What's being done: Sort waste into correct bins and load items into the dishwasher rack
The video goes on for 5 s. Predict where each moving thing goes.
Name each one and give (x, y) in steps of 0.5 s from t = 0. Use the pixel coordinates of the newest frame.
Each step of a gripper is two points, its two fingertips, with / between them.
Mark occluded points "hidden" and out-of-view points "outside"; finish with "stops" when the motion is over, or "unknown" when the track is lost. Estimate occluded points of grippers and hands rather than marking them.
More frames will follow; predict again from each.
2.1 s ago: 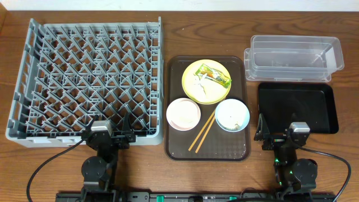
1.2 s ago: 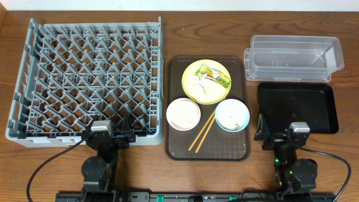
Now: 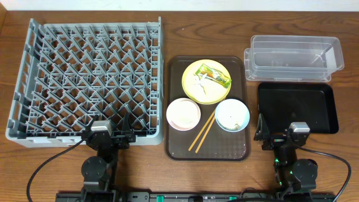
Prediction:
crumpled white napkin: (200, 85) (200, 85) (200, 85) (200, 85) (200, 85) (200, 84) (201, 84) (208, 90) (208, 90) (207, 89) (221, 68)
robot's right gripper: (262, 115)/(291, 115) (261, 114)/(290, 113) (250, 92)/(279, 89) (222, 86)/(247, 79) (205, 84)/(216, 81) (196, 94)/(202, 92) (204, 81)/(205, 81) (260, 48)/(262, 48) (217, 76)/(230, 74) (204, 92)/(216, 88) (212, 85)/(213, 85)

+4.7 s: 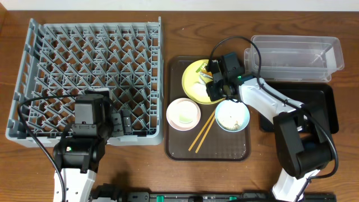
crumpled white napkin: (206, 89) (229, 58) (236, 57) (236, 68) hidden hidden hidden hidden hidden hidden hidden
robot's right gripper: (208, 91)/(213, 90) (223, 66)/(225, 66) (280, 48)/(283, 48) (248, 53)/(261, 53) (224, 67)/(240, 65) (224, 69)/(237, 68) (229, 70)/(229, 70) (245, 48)/(245, 48) (271, 45)/(290, 48) (242, 51)/(262, 51) (215, 74)/(235, 65)

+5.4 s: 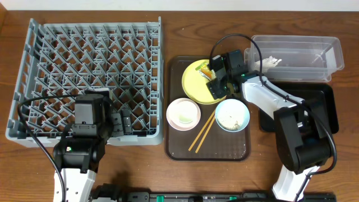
green and orange snack wrapper: (214, 75) (216, 56) (293, 29) (289, 43) (285, 56) (282, 65) (282, 65) (282, 65) hidden hidden hidden
light blue bowl: (232, 115) (232, 115) (232, 115) (232, 115) (232, 115) (232, 115) (232, 115) (232, 115) (240, 107) (247, 99) (256, 93)
robot's right gripper: (210, 88)/(225, 80) (220, 74)/(220, 74) (279, 48)/(279, 48) (268, 40)/(283, 52) (243, 65)/(262, 67) (217, 106)/(228, 104) (209, 126)/(217, 123) (216, 124)/(218, 123) (218, 124)/(218, 124) (215, 110)/(215, 110) (250, 87)/(250, 87)

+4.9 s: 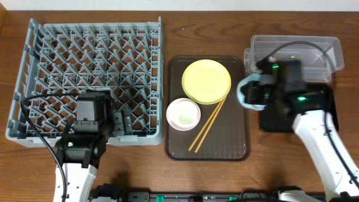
light blue bowl: (254, 92) (265, 96) (277, 101) (291, 100) (307, 94) (316, 97) (310, 98) (308, 95) (308, 91) (310, 92) (312, 94)
leftover rice: hidden hidden (283, 110) (292, 115) (302, 116) (306, 114) stops
robot's right gripper: (244, 89)/(244, 89) (272, 90)/(272, 90) (279, 92)/(279, 92) (294, 92)/(294, 92) (314, 87)/(314, 87) (323, 90)/(323, 90) (314, 93)/(314, 93) (315, 85)/(315, 85) (316, 84)/(316, 84) (316, 83)/(316, 83) (326, 86)/(326, 86)

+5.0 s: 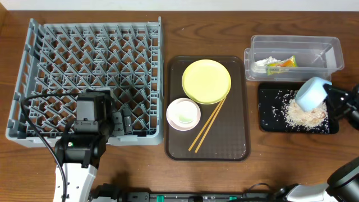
light blue bowl: (312, 94) (292, 88) (272, 83) (236, 82) (217, 82) (208, 80) stops
white cup: (184, 114) (184, 114) (184, 114) (184, 114) (184, 114) (184, 114) (184, 114) (184, 114) (184, 114) (186, 115) (194, 102)
robot's right gripper: (326, 86)/(326, 86) (326, 84)/(326, 84) (286, 76)/(286, 76) (237, 79)/(237, 79) (209, 86)/(209, 86) (200, 87)/(202, 85) (194, 91)/(206, 82) (195, 94)/(204, 90) (192, 106)/(201, 102) (193, 110)/(196, 109) (196, 108)/(196, 108)

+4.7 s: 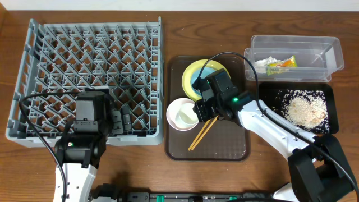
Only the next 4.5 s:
white cup: (188, 115) (199, 93) (189, 85) (184, 84) (182, 85) (181, 83) (180, 82) (176, 83) stops
robot's left gripper: (96, 115)/(125, 112) (102, 114)/(130, 111) (151, 87)/(168, 89) (168, 86)/(174, 83) (180, 84)/(183, 78) (183, 86)/(185, 79) (183, 85)/(185, 78) (183, 86)/(187, 79) (184, 85)/(186, 81) (180, 80)/(186, 82)
robot's right gripper: (195, 110)/(195, 110) (208, 91)/(208, 91) (202, 76)/(202, 76) (193, 78)/(193, 78) (188, 79)/(188, 79) (187, 76)/(187, 76) (186, 76)/(186, 76) (183, 78)/(183, 78) (182, 78)/(182, 78) (186, 85)/(187, 84)

